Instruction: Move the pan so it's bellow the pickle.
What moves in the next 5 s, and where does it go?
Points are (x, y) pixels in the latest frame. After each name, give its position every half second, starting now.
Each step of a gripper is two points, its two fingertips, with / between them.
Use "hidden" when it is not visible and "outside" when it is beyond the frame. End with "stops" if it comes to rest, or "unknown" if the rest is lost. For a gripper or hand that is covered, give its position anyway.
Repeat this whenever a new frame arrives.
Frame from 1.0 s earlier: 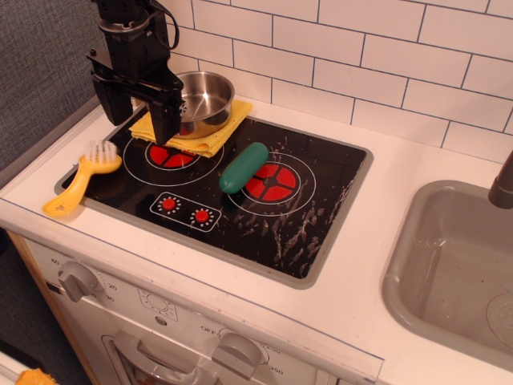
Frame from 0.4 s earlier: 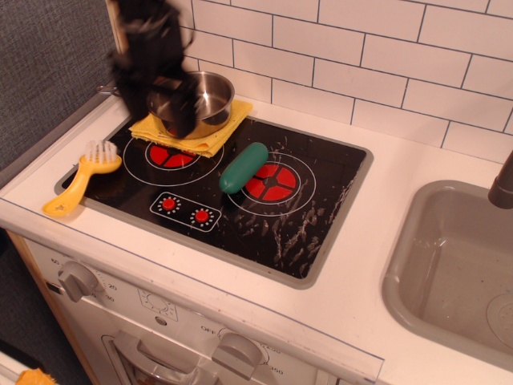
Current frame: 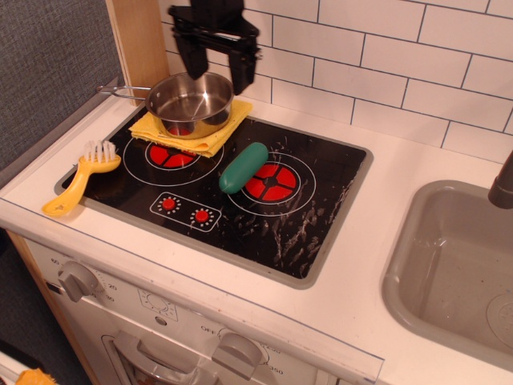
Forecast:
small steel pan: (189, 104) (189, 104) (189, 104) (189, 101) (195, 87) (184, 89) (185, 99) (186, 109) (186, 111) (184, 111) (177, 108)
folded yellow cloth: (191, 121) (191, 121) (190, 121) (192, 120) (208, 113) (206, 117) (204, 122) (202, 127) stops
black robot gripper: (196, 78)/(239, 93) (203, 107)/(244, 124) (209, 118)/(235, 133) (217, 118)/(228, 127) (226, 95)/(236, 103) (216, 98)/(228, 106) (208, 105)/(234, 117) (201, 112)/(239, 127) (196, 108)/(238, 124) (198, 114)/(226, 126) (205, 120)/(215, 126)

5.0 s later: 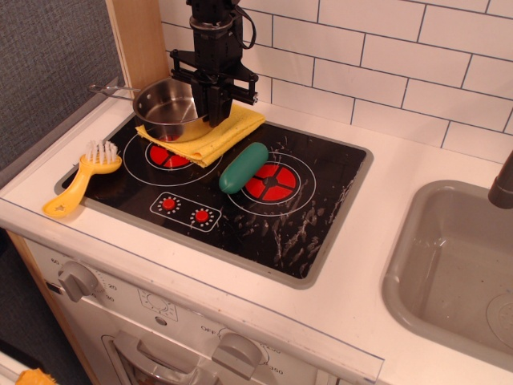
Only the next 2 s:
small steel pan: (177, 108) (209, 138) (232, 213) (235, 229) (243, 228)
black robot gripper: (205, 120)/(215, 126) (233, 142)/(244, 149) (254, 232)/(262, 241) (251, 243)/(269, 262) (232, 198)/(279, 228)

